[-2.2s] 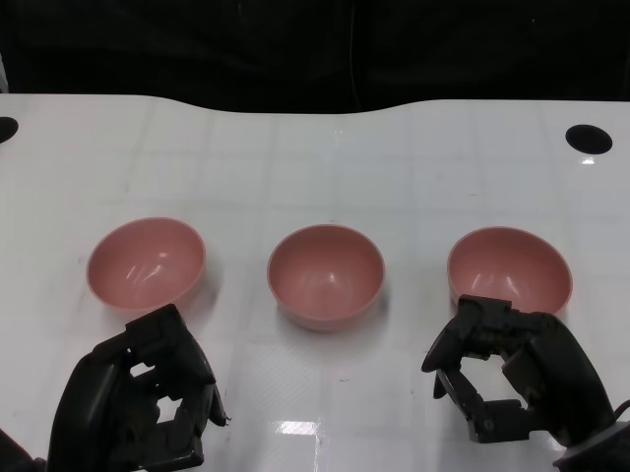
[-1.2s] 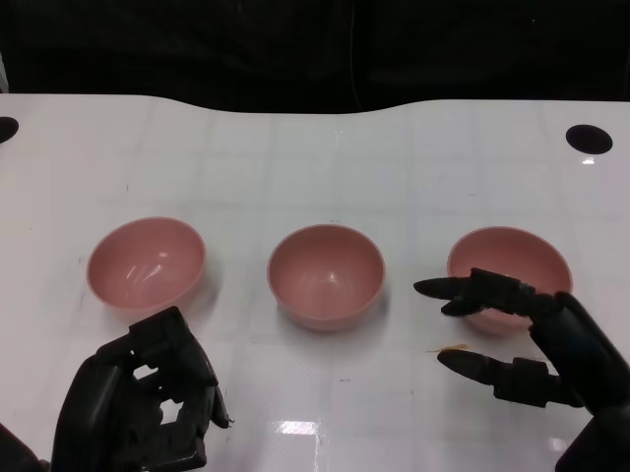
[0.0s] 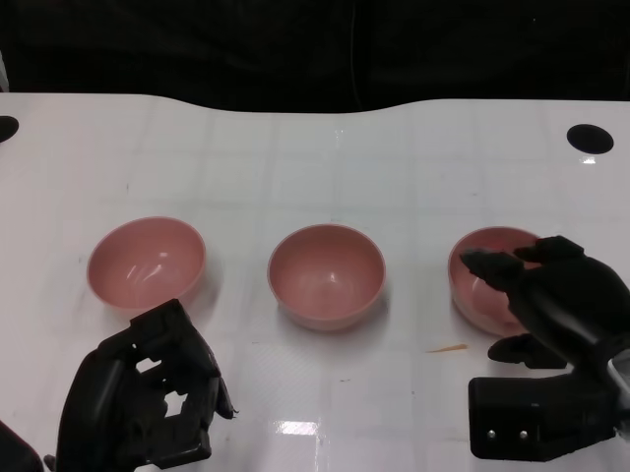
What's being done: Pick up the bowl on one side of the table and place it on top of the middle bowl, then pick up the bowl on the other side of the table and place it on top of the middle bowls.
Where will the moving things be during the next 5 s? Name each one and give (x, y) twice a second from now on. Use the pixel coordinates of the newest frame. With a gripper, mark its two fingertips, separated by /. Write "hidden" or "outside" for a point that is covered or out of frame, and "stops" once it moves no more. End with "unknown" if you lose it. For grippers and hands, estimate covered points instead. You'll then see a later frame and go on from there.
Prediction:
pink bowl: (509, 279) (507, 274) (484, 242) (420, 199) (363, 231) (324, 258) (320, 267) (322, 267) (324, 268) (325, 265) (325, 260)
right gripper: (487, 353)/(460, 256) (484, 355)/(458, 283) (466, 300)/(454, 259) (408, 268)/(399, 227) (363, 295)/(347, 255) (329, 320)/(305, 279) (320, 327)/(289, 276) (320, 318)/(276, 242) (332, 335)/(283, 248) (355, 362)/(308, 276) (358, 365)/(313, 281)

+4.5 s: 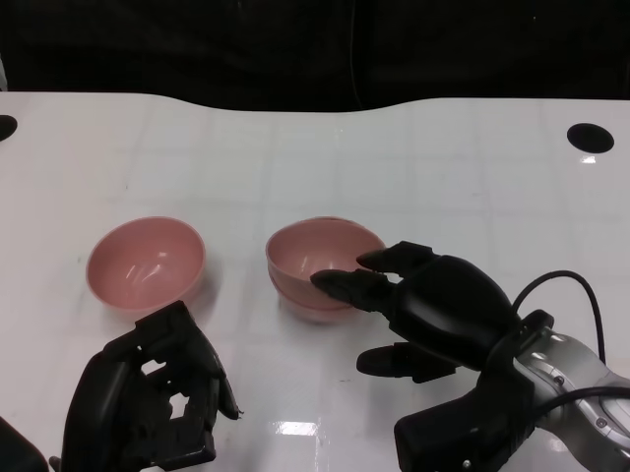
left gripper: (219, 381)/(238, 418) (219, 380)/(238, 417) (214, 372)/(230, 409) (198, 360)/(213, 396) (199, 358)/(215, 365) (209, 352)/(225, 270) (186, 344)/(196, 231) (177, 340)/(184, 237) (168, 334)/(178, 260) (166, 327)/(176, 271) (172, 321)/(181, 269)
right gripper: (356, 364)/(310, 278) (358, 366)/(313, 281) (363, 357)/(322, 262) (390, 351)/(358, 288) (440, 357)/(414, 352) (462, 374)/(441, 384) (459, 374)/(440, 383) (458, 371)/(440, 380) (455, 372)/(437, 382) stops

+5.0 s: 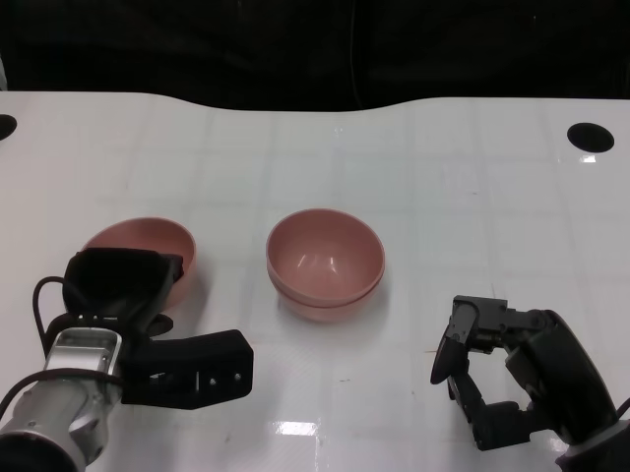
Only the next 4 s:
pink bowl: (325, 260) (325, 260) (325, 260) (328, 259) (324, 257) (317, 249) stops
pink bowl: (137, 267) (157, 217) (247, 193) (292, 196) (311, 230) (315, 243) stops
pink bowl: (326, 268) (326, 268) (326, 268) (329, 268) (325, 266) (318, 258) stops
left gripper: (172, 321)/(181, 268) (193, 276)/(202, 222) (264, 264)/(279, 202) (293, 268)/(320, 208) (310, 291)/(340, 234) (315, 297)/(352, 237) (316, 306)/(352, 215) (300, 322)/(334, 212) (268, 318)/(303, 259)

